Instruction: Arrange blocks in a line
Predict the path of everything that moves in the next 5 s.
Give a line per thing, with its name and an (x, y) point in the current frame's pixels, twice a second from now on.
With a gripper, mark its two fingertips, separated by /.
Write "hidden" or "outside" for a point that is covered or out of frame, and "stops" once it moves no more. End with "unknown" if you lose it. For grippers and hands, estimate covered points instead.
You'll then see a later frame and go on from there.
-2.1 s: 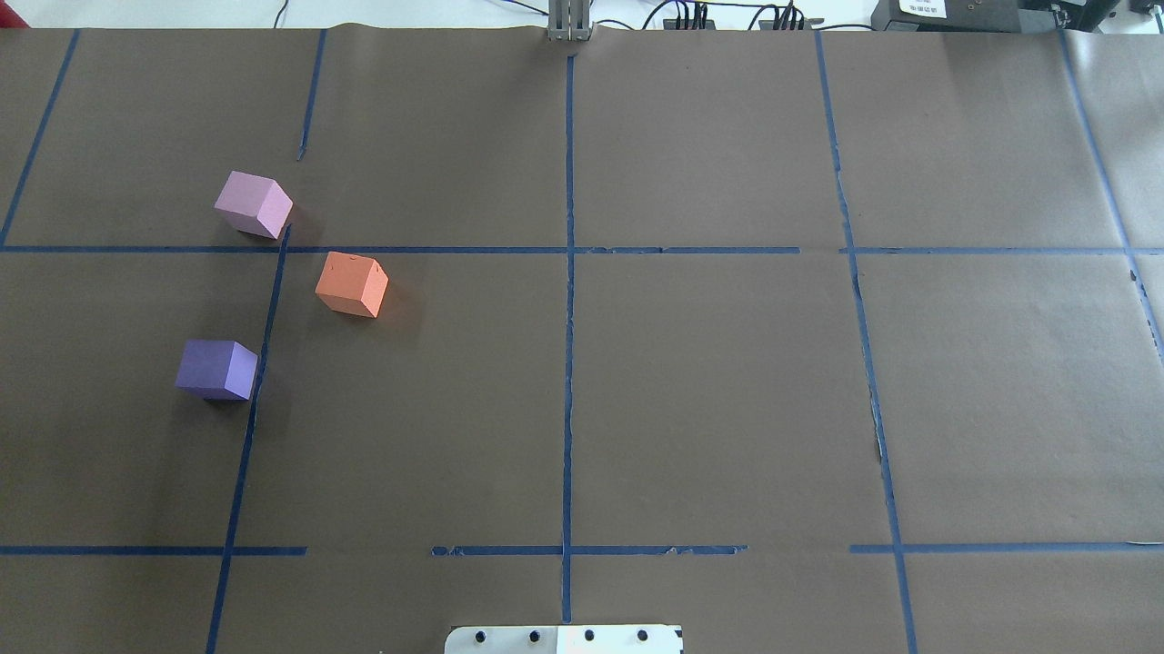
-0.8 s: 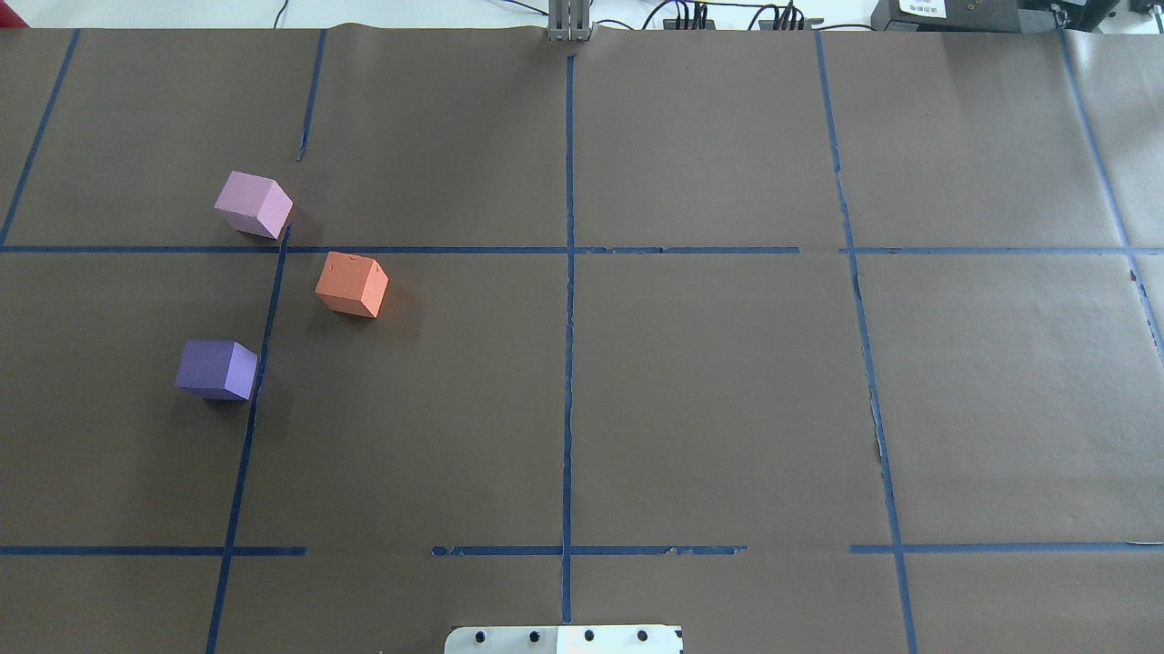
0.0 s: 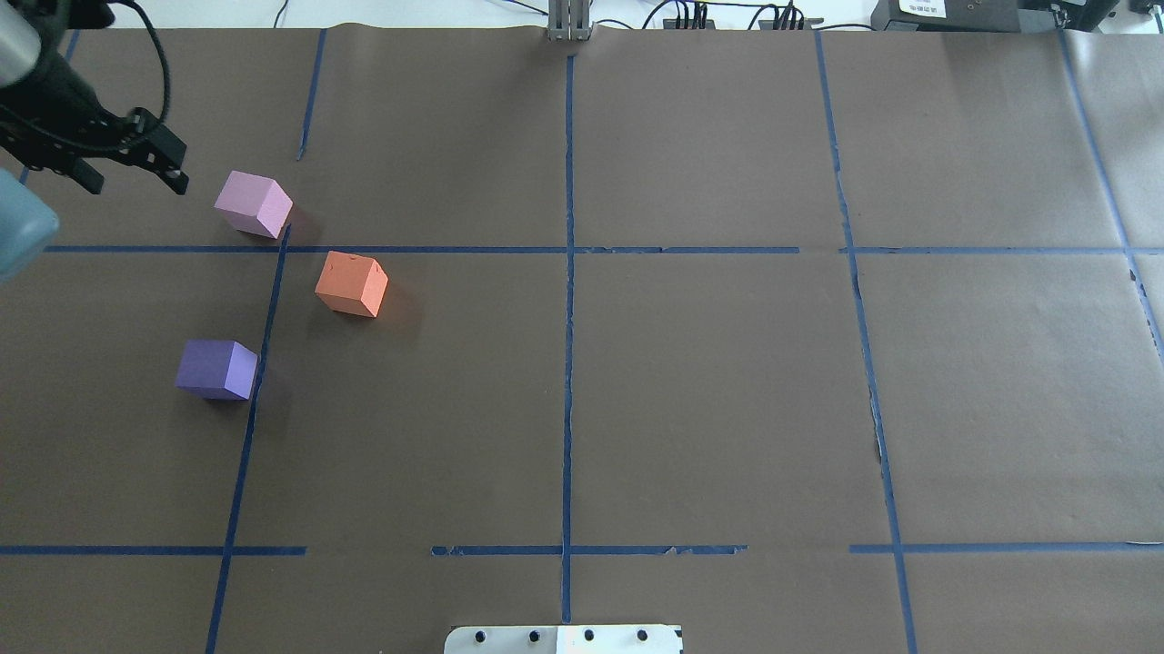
orange block: (351, 285) (351, 285) (351, 285) (351, 285) (351, 285) (351, 285) (351, 285) (354, 284) (311, 261) (241, 238) (177, 235)
black robot gripper: (96, 191)/(182, 193) (184, 230)/(266, 235) (249, 251)/(324, 260) (282, 258)/(354, 267) (309, 272)/(380, 280) (318, 282)/(387, 289) (320, 282)/(389, 291) (325, 278)/(380, 288) (281, 252)/(337, 261) (207, 225)/(269, 238) (140, 219)/(204, 237)

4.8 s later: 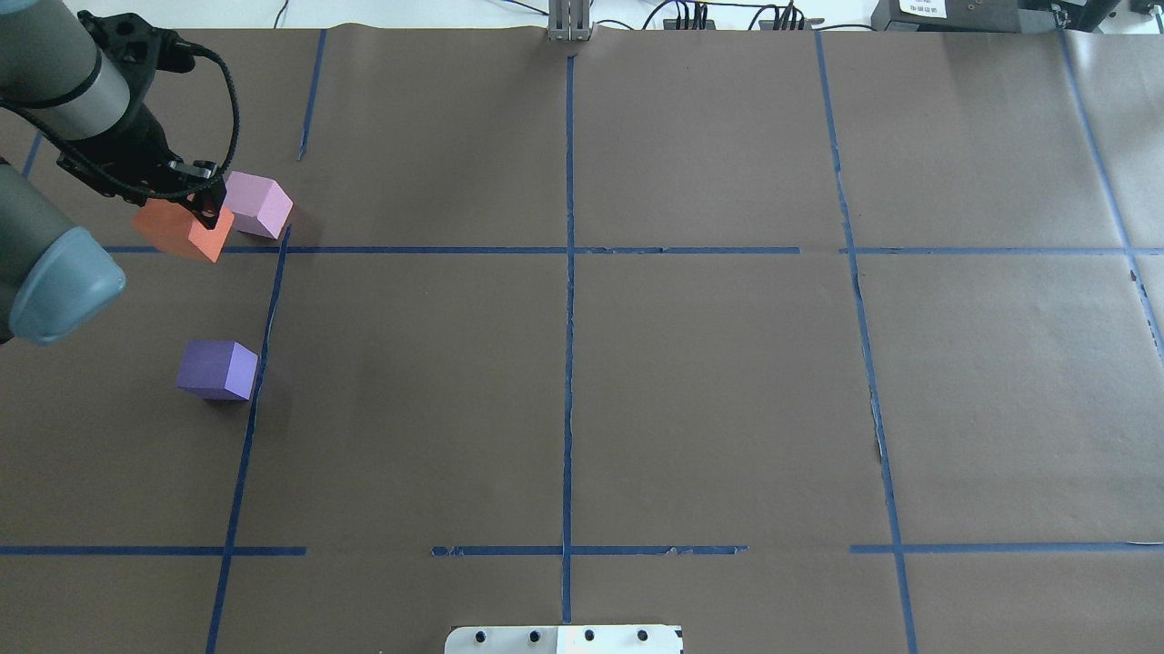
orange block: (184, 225) (171, 248) (185, 251) (201, 256) (214, 263) (224, 273) stops
black robot gripper: (145, 211)/(211, 227) (135, 230)/(197, 250) (150, 235)/(209, 255) (169, 241)/(225, 258) (182, 249)/(236, 263) (193, 260)/(247, 274) (193, 263)/(247, 277) (188, 262)/(248, 272) (180, 259)/(249, 264) (82, 199)/(133, 204) (0, 149)/(35, 154)

